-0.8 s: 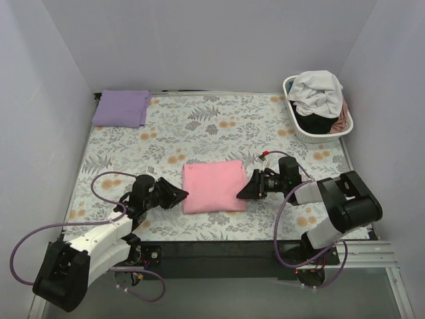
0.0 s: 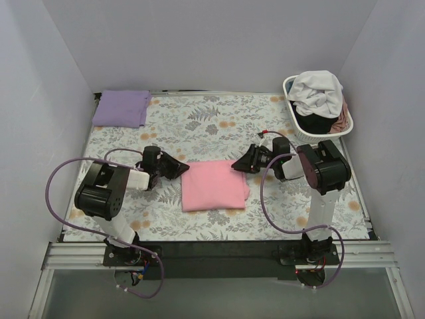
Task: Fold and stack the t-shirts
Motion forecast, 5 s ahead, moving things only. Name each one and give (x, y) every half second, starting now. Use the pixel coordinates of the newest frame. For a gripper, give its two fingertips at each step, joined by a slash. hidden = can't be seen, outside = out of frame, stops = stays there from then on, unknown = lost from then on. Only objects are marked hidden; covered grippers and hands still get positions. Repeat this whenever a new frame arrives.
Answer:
folded pink t-shirt: (214, 186) (214, 186) (214, 186) (214, 186) (214, 186) (218, 181) (220, 181) (215, 177) (209, 172) (200, 161) (179, 136)
robot's left gripper: (187, 163)/(187, 163) (178, 158)/(177, 148) (155, 164)/(162, 144) (138, 177)/(143, 156) (144, 178)/(148, 156) (168, 193)/(168, 171) (184, 191)/(182, 170) (193, 187)/(192, 176) (192, 179)/(192, 179) (180, 154)/(180, 154) (160, 126)/(160, 126)
robot's right gripper: (232, 165)/(235, 167) (234, 169)/(236, 170) (207, 190)/(214, 186) (182, 213)/(190, 202) (187, 208)/(189, 206) (197, 200)/(197, 200) (196, 199)/(196, 199) (195, 200)/(195, 200) (193, 204)/(203, 193) (234, 178)/(254, 169) (247, 173)/(269, 166)

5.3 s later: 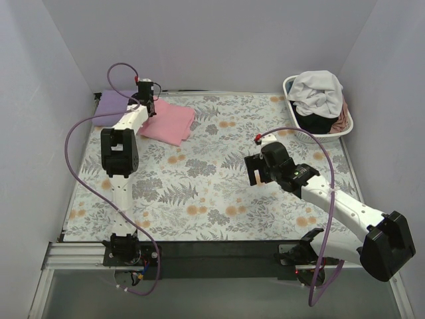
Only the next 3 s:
folded pink t-shirt: (167, 122) (153, 112) (140, 106) (130, 105) (124, 105) stops
robot's left gripper: (148, 114)/(148, 114) (135, 97)/(135, 97) (120, 96)/(120, 96) (108, 93)/(108, 93) (99, 99)/(105, 95) (115, 116)/(126, 102) (147, 114)/(154, 94)
robot's right gripper: (250, 175)/(271, 168) (252, 181)/(273, 174) (254, 182)/(275, 174) (254, 182)/(274, 174) (253, 183)/(273, 175) (256, 178)/(278, 171) (286, 149)/(312, 150)

